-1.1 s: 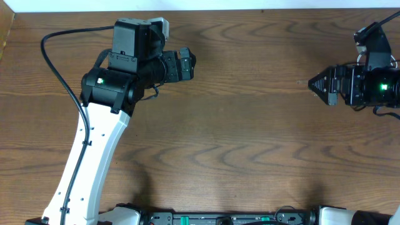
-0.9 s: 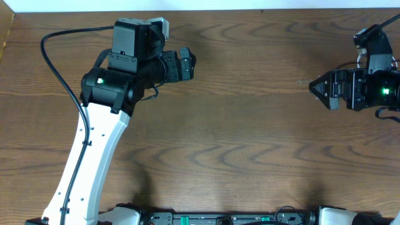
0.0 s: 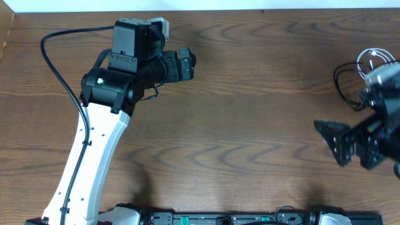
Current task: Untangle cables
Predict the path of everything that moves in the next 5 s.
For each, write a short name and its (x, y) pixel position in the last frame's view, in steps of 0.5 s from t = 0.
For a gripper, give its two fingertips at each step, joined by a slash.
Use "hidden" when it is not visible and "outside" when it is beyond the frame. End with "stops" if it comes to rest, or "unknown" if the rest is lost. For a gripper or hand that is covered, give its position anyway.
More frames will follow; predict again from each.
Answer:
robot's left gripper: (163, 61)/(195, 59) (163, 61)/(195, 59) (163, 61)/(195, 59) (163, 61)/(195, 59) (163, 61)/(195, 59) (163, 61)/(195, 59) (163, 61)/(195, 59) (163, 61)/(195, 59) (163, 61)/(195, 59) (163, 61)/(195, 59) (137, 70)/(173, 69)
robot's right gripper: (316, 120)/(357, 95) (315, 115)/(365, 89) (301, 116)/(345, 102) (295, 122)/(334, 114) (295, 128)/(332, 123) stops

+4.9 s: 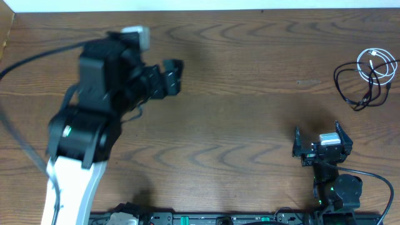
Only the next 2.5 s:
robot's left gripper: (145, 65)/(180, 65) (97, 94)/(133, 88) (101, 113)/(137, 112) (107, 129)/(140, 126) stops

